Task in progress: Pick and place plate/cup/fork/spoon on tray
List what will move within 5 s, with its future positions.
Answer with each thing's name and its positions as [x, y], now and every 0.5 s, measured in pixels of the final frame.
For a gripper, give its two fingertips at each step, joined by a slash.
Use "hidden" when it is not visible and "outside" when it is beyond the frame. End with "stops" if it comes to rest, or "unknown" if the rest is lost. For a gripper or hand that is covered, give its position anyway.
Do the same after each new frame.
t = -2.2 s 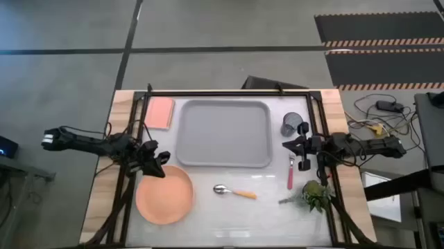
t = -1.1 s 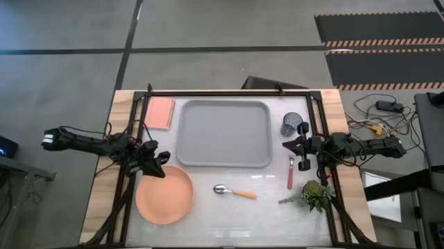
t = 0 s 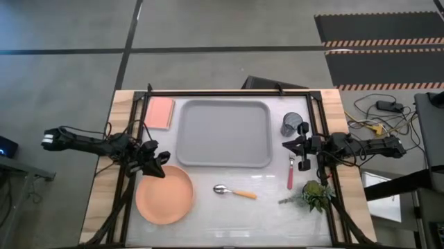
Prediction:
robot's left gripper: [166, 177]/[166, 177] [166, 177]/[166, 177] [166, 177]/[166, 177] [165, 177]/[165, 177] [165, 177]/[165, 177] [165, 177]/[165, 177] [166, 177]/[166, 177] [176, 144]/[176, 144] [158, 115]/[158, 115] [156, 117]/[156, 117] [146, 113]/[146, 113]
robot's right gripper: [280, 146]/[280, 146] [280, 146]/[280, 146] [280, 146]/[280, 146] [281, 145]/[281, 145] [283, 136]/[283, 136] [288, 125]/[288, 125] [288, 122]/[288, 122] [290, 121]/[290, 121] [286, 118]/[286, 118] [279, 116]/[283, 115] [281, 121]/[289, 119]

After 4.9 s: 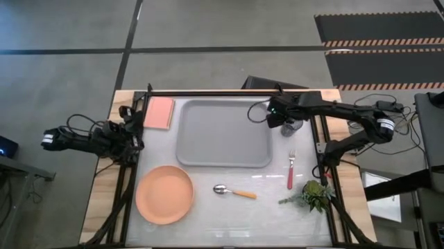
dark translucent cup: [291, 124] hidden hidden [260, 107] [254, 109] [248, 111] stops
robot's left gripper: [146, 113]/[146, 113] [144, 112]/[144, 112] [143, 112]/[143, 112] [145, 113]/[145, 113] [146, 113]/[146, 113] [147, 114]/[147, 114] [151, 116]/[151, 116] [165, 121]/[165, 121] [181, 131]/[181, 131] [188, 147]/[188, 147] [191, 162]/[191, 162]
robot's right gripper: [280, 120]/[288, 118] [284, 124]/[287, 123] [281, 119]/[282, 119] [251, 109]/[251, 109] [247, 113]/[247, 113] [242, 111]/[244, 109] [241, 111]/[244, 107] [232, 107]/[235, 102] [223, 127]/[224, 122] [219, 142]/[219, 138] [222, 155]/[221, 151]

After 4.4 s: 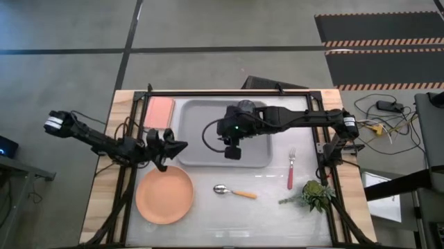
robot's left gripper: [187, 144]/[187, 144] [191, 160]/[191, 160] [191, 161]/[191, 161] [176, 152]/[176, 152] [170, 149]/[170, 149] [186, 167]/[186, 167] [180, 196]/[180, 196] [184, 214]/[184, 214] [184, 212]/[186, 214] [187, 208]/[193, 212] [189, 207]/[192, 210]
robot's right gripper: [219, 139]/[219, 135] [220, 153]/[220, 149] [227, 163]/[227, 160] [216, 185]/[216, 182] [204, 192]/[203, 190] [222, 194]/[221, 192] [234, 188]/[234, 186] [246, 175]/[246, 174] [256, 170]/[255, 168] stops

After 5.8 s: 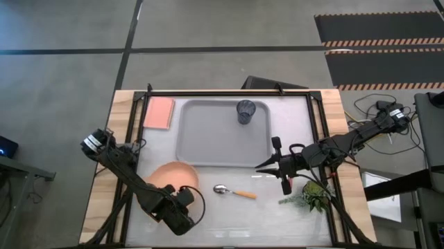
peach plate: [171, 191] [189, 162] [207, 132] [207, 129] stops
robot's left gripper: [185, 211]/[185, 211] [199, 191]/[199, 191] [211, 159]/[211, 159] [213, 149]/[213, 149] [213, 147]/[213, 149] [214, 139]/[215, 143] [209, 133]/[209, 133] [207, 132]/[207, 132] [204, 141]/[204, 141] stops
robot's right gripper: [256, 170]/[256, 169] [256, 170]/[256, 169] [258, 170]/[257, 168] [264, 166]/[264, 165] [264, 167]/[264, 165] [264, 167]/[264, 165] [264, 167]/[264, 165] [263, 168]/[263, 167] [249, 184]/[249, 183] [246, 196]/[246, 194] [238, 198]/[238, 196]

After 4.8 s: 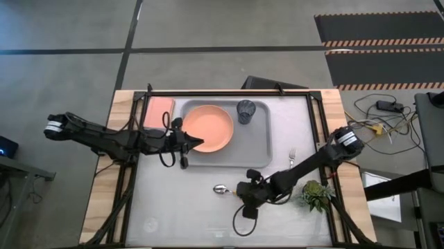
spoon with orange handle: [234, 192] [234, 192] [234, 193] [234, 193] [234, 196] [234, 199] [230, 193] [226, 187] [223, 186] [223, 184] [222, 167]
robot's left gripper: [203, 140]/[203, 140] [203, 139]/[203, 140] [204, 139]/[204, 139] [204, 138]/[204, 138] [205, 157]/[205, 158] [216, 173]/[212, 181] [221, 179]/[216, 189] [221, 182]/[215, 191] [219, 185]/[218, 187] [221, 181]/[221, 181] [219, 155]/[219, 155]
robot's right gripper: [239, 197]/[239, 196] [236, 197]/[238, 188] [234, 198]/[235, 191] [235, 194]/[235, 193] [232, 200]/[232, 199] [233, 202]/[232, 201] [231, 199]/[230, 198] [224, 187]/[223, 186] [223, 186]/[223, 185] [223, 186]/[220, 179] [227, 172]/[228, 162]

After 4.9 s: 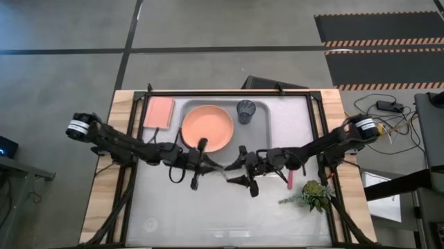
dark translucent cup: [246, 112] [246, 112] [246, 112] [246, 112] [246, 112] [246, 112] [246, 112] [246, 112] [243, 109] [240, 106] [239, 104]
spoon with orange handle: [223, 173] [218, 152] [219, 152] [220, 153] [221, 154] [232, 149] [246, 146] [247, 144] [247, 140] [247, 136] [247, 135]
robot's left gripper: [222, 168]/[222, 168] [216, 146]/[216, 146] [217, 146]/[217, 146] [216, 145]/[216, 145] [214, 145]/[215, 148] [202, 136]/[204, 144] [183, 124]/[186, 132] [175, 121]/[178, 129] stops
robot's right gripper: [226, 180]/[224, 170] [222, 165]/[225, 155] [216, 156]/[221, 148] [219, 152]/[220, 151] [220, 154]/[220, 153] [230, 149]/[231, 148] [245, 147]/[246, 147] [245, 142]/[246, 142] [240, 133]/[240, 133] [245, 135]/[246, 135] [244, 132]/[248, 133]

